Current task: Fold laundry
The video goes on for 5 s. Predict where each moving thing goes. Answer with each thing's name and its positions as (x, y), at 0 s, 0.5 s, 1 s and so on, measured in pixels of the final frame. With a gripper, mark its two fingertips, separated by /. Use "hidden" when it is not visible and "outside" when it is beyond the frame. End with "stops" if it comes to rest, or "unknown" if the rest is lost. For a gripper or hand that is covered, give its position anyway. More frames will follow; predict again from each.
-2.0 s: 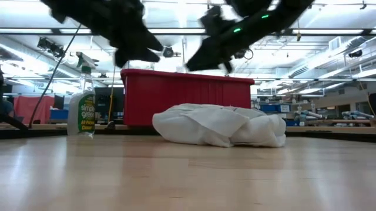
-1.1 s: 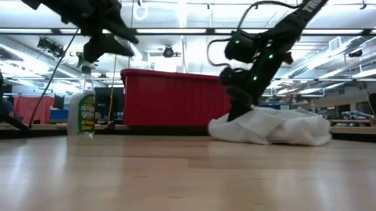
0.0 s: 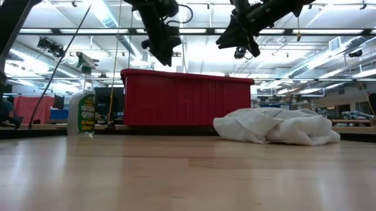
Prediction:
red plastic bin: (186, 100) (182, 100) (179, 99) (178, 98) (177, 100) (181, 100) stops
robot's left gripper: (164, 66)/(169, 67) (149, 80)/(151, 84) (137, 81)/(138, 83) (133, 77)/(138, 81) (137, 67)/(142, 69) (157, 60)/(165, 58) (170, 67)/(177, 64) (174, 94)/(180, 93) (172, 113)/(176, 113) (183, 60)/(183, 60) outside
robot's right gripper: (216, 43)/(218, 47) (213, 42)/(215, 46) (215, 43)/(218, 46) (209, 52)/(214, 54) (221, 71)/(227, 71) (234, 81)/(239, 81) (234, 52)/(239, 53) (229, 38)/(234, 42) (223, 36)/(228, 40) (225, 39)/(230, 41) (219, 31)/(223, 34)

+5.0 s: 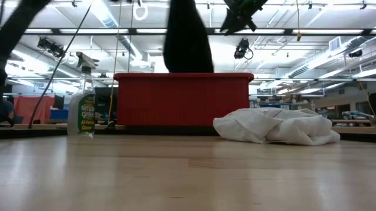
black shirt: (188, 52) (162, 33) (106, 39) (103, 73) (114, 112) (120, 139) stops
robot's left gripper: outside outside outside outside (165, 3)/(165, 3) (114, 63)/(114, 63) (96, 118)/(95, 117) (117, 105)/(106, 96) (140, 48)/(141, 29) (120, 85)/(123, 77) (86, 64)/(100, 57)
robot's right gripper: (219, 31)/(223, 34) (180, 16)/(182, 23) outside outside outside (200, 2)/(208, 19) (196, 12)/(205, 28) (172, 26)/(181, 43) (176, 12)/(183, 31) (239, 5)/(240, 20) outside/(249, 2)

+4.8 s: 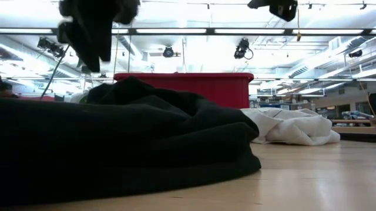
black shirt: (120, 142) (120, 142) (121, 139) (123, 135) (157, 105) (190, 85) (205, 70) (180, 74) (193, 76) (196, 78) (200, 89)
robot's left gripper: (98, 74)/(108, 64) (90, 76)/(102, 68) (79, 103)/(94, 91) (136, 65)/(137, 62) outside outside outside outside outside outside outside
robot's right gripper: outside/(248, 7) outside outside outside outside outside outside outside outside outside outside

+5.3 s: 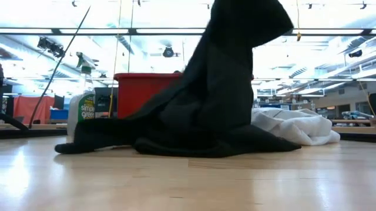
black shirt: (205, 102) (199, 101) (194, 100) (187, 94) (185, 82) (176, 67) (137, 72) (137, 78) (141, 82) (151, 90) (148, 95)
robot's left gripper: outside outside outside outside outside outside outside outside outside outside (98, 3)/(99, 1)

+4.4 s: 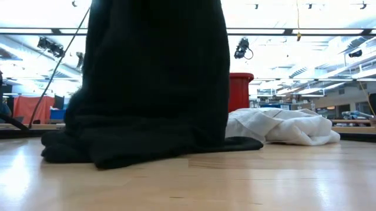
black shirt: (152, 88) (149, 94) (146, 99) (143, 104) (143, 104) (143, 104) (143, 104) (143, 104) (143, 104) (134, 101) (96, 103)
robot's left gripper: outside outside outside outside (148, 1)/outside (135, 41)/(144, 40) (140, 41)/(149, 41) (150, 38)/(159, 38) (152, 55)/(160, 56) (140, 41)/(140, 41) outside

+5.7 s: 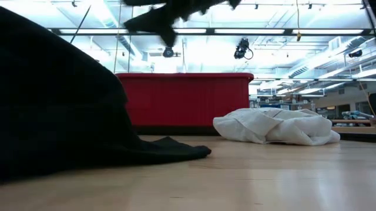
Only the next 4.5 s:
black shirt: (53, 108) (55, 98) (58, 77) (105, 48) (132, 62) (79, 103) (88, 82) (109, 74) (121, 74) (121, 74)
robot's right gripper: outside/(125, 23) (82, 51)/(87, 69) outside outside outside outside outside outside outside outside

